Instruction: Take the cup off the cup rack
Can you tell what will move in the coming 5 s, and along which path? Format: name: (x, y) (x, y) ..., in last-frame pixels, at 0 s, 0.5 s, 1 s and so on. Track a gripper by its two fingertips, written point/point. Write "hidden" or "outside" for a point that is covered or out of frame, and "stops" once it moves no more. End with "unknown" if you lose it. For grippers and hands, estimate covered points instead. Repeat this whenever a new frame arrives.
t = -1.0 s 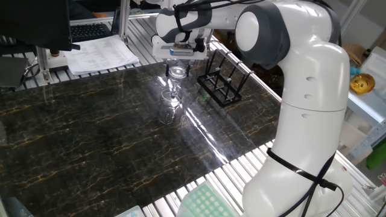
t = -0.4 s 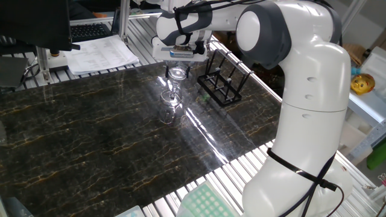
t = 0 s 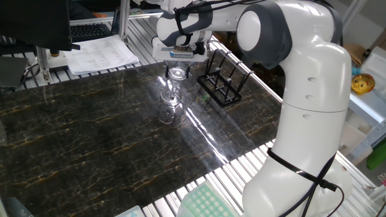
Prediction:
gripper: (185, 78)/(168, 77) (185, 77)/(168, 77) (185, 78)/(168, 77) (184, 78)/(168, 77) (184, 78)/(168, 77) (185, 78)/(168, 77) (185, 78)/(168, 77) (185, 78)/(167, 77) (186, 76)/(166, 75) (187, 72)/(167, 72) (188, 67)/(168, 66)

